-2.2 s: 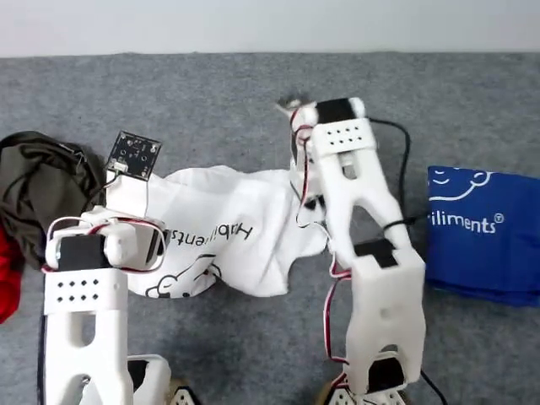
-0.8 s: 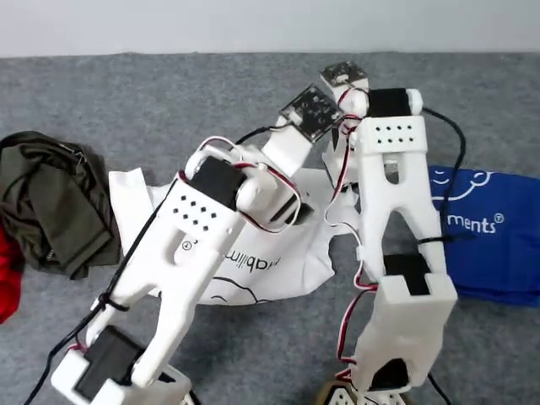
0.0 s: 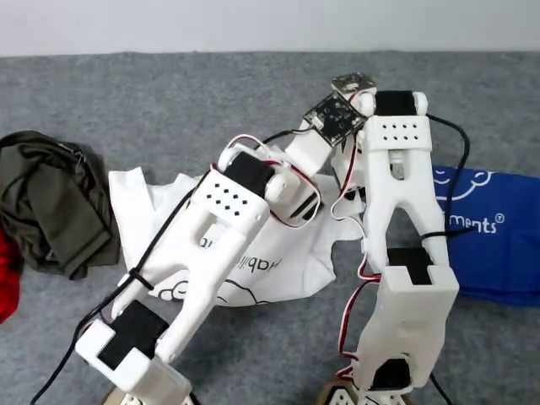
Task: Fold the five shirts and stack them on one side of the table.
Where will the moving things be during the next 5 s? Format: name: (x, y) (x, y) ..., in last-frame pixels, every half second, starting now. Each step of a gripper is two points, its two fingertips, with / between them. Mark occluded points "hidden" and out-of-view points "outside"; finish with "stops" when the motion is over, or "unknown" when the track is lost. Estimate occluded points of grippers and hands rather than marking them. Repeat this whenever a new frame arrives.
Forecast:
white printed T-shirt: (234, 235) (237, 235) (237, 235) (234, 208) (230, 174) (225, 151) (222, 183) (228, 251) (231, 260) (232, 266) (232, 266)
left gripper: (299, 207)/(274, 190) (303, 212)/(283, 192) (327, 227)/(307, 209) (260, 187)/(237, 176) (167, 132)/(144, 131) (88, 92)/(63, 99) (79, 128)/(55, 135) (130, 216)/(115, 214) (129, 233)/(98, 228) (142, 234)/(102, 225) (166, 231)/(128, 219)
right gripper: (351, 198)/(362, 197) (359, 198)/(370, 197) (360, 198)/(371, 197) (377, 168)/(389, 167) (397, 131)/(411, 131) (414, 96)/(431, 96) (408, 92)/(429, 92) (367, 171)/(380, 171) (368, 201)/(379, 201) (367, 221)/(378, 221) (365, 225)/(376, 224)

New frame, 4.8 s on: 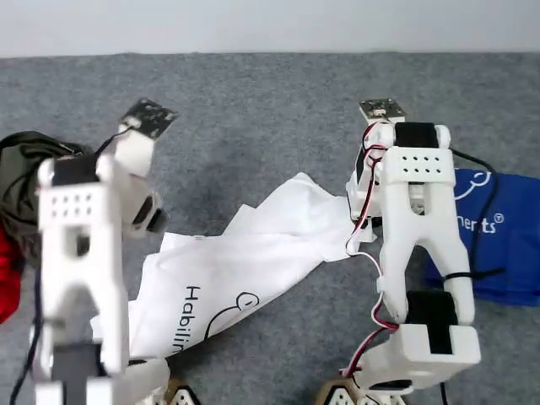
white printed T-shirt: (232, 266) (232, 266) (232, 266) (231, 265) (226, 263) (218, 262) (211, 263) (209, 263) (208, 263) stops
left gripper: (162, 221)/(122, 209) (173, 246)/(137, 235) (180, 249)/(146, 238) (176, 245)/(155, 238) (156, 231)/(146, 227) (127, 220)/(118, 217) (111, 225)/(102, 221) (109, 226)/(99, 223) (110, 227)/(100, 224) (110, 227)/(100, 224) (105, 208)/(95, 206)
right gripper: (365, 225)/(376, 224) (365, 225)/(376, 224) (365, 225)/(376, 224) (364, 225)/(375, 224) (358, 225)/(370, 224) (348, 233)/(364, 232) (335, 247)/(363, 240) (314, 265)/(351, 250) (313, 267)/(346, 250) (319, 261)/(333, 256) (357, 238)/(370, 235)

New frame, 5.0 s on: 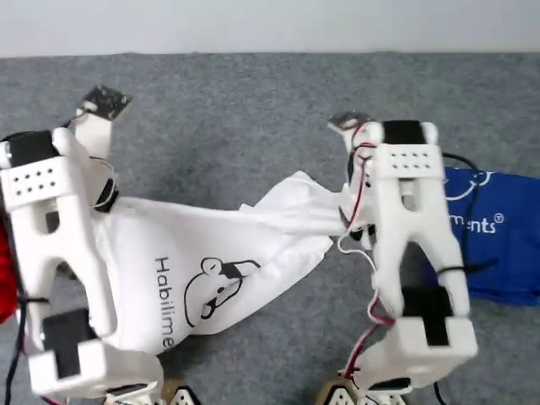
white printed T-shirt: (208, 259) (232, 211) (256, 163) (273, 196) (268, 230) (262, 223) (263, 213) (263, 211) (263, 223) (263, 235) (263, 242)
left gripper: (105, 208)/(95, 206) (72, 166)/(60, 161) (40, 124)/(24, 116) (25, 137)/(8, 131) (79, 150)/(65, 146) (124, 142)/(113, 139) (137, 138)/(127, 133) (144, 147)/(134, 142) (143, 176)/(133, 172) (141, 206)/(132, 201) (134, 229)/(123, 225)
right gripper: (357, 238)/(370, 235) (405, 159)/(437, 147) (453, 80)/(503, 60) (508, 93)/(535, 88) (463, 115)/(475, 116) (405, 105)/(419, 102) (385, 96)/(397, 93) (373, 117)/(384, 114) (372, 183)/(383, 180) (372, 249)/(382, 246) (371, 289)/(384, 284)

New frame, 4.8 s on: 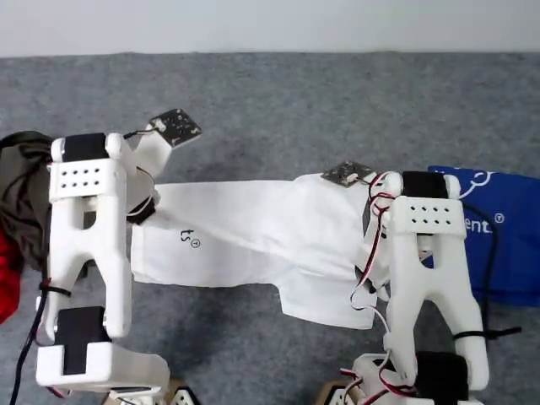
left gripper: (140, 224)/(131, 219) (125, 238)/(111, 235) (128, 224)/(94, 216) (175, 219)/(146, 213) (159, 227)/(133, 222) (171, 219)/(144, 211) (235, 238)/(212, 221) (306, 292)/(293, 268) (332, 321)/(324, 297) (333, 317)/(328, 300) (331, 290)/(327, 281)
right gripper: (371, 289)/(381, 285) (371, 289)/(388, 282) (376, 257)/(403, 245) (359, 209)/(386, 202) (377, 209)/(402, 203) (386, 177)/(412, 172) (438, 170)/(467, 171) (494, 194)/(520, 205) (513, 207)/(536, 221) stops

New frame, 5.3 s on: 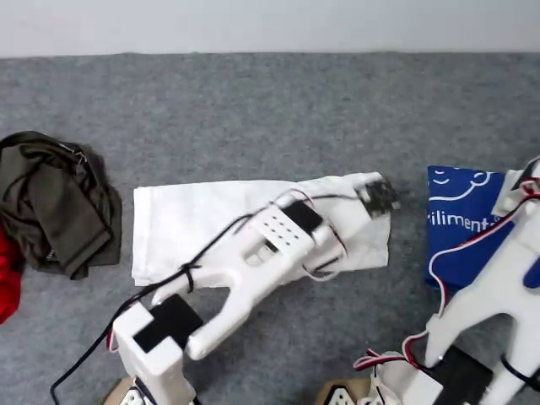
white printed T-shirt: (262, 230) (260, 228) (260, 228) (260, 228) (260, 228) (260, 228) (258, 228) (249, 227) (269, 225) (296, 223) (304, 223)
left gripper: (327, 260)/(322, 251) (316, 232)/(309, 224) (258, 222)/(237, 213) (200, 212)/(165, 202) (164, 216)/(121, 206) (161, 240)/(116, 231) (163, 248)/(135, 238) (146, 241)/(137, 236) (197, 215)/(188, 210) (276, 208)/(268, 201) (307, 205)/(299, 198)
right gripper: (513, 207)/(536, 221) (513, 207)/(536, 221) (513, 207)/(536, 221) (513, 207)/(536, 221) (513, 207)/(536, 222) (513, 209)/(536, 224) (513, 209)/(536, 224) (513, 213)/(536, 227) (508, 218)/(532, 231) (498, 231)/(521, 243) (493, 238)/(516, 250)

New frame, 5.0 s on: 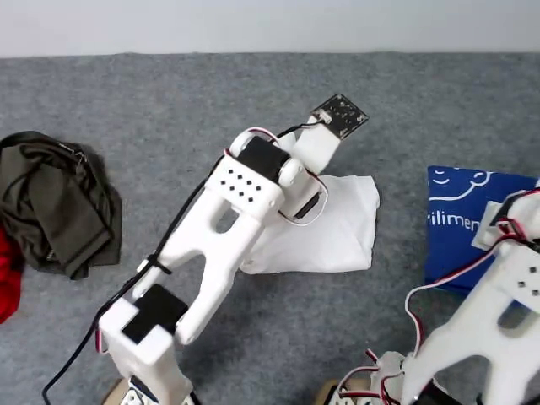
white printed T-shirt: (304, 223) (304, 224) (304, 224) (304, 224) (304, 224) (304, 224) (304, 224) (304, 224) (305, 223) (311, 221) (315, 221)
left gripper: (307, 205)/(299, 198) (344, 230)/(331, 215) (314, 183)/(291, 167) (285, 242)/(263, 221) (249, 237)/(224, 218) (212, 215)/(183, 201) (167, 199)/(135, 189) (108, 202)/(76, 196) (108, 202)/(76, 196) (109, 203)/(76, 196) (111, 206)/(79, 199)
right gripper: (493, 238)/(516, 250) (488, 245)/(511, 256) (488, 245)/(511, 256) (487, 245)/(511, 256) (448, 240)/(473, 248) (399, 234)/(426, 237) (355, 228)/(383, 226) (334, 223)/(359, 219) (337, 221)/(352, 218) (350, 215)/(363, 213) (360, 210)/(374, 209)

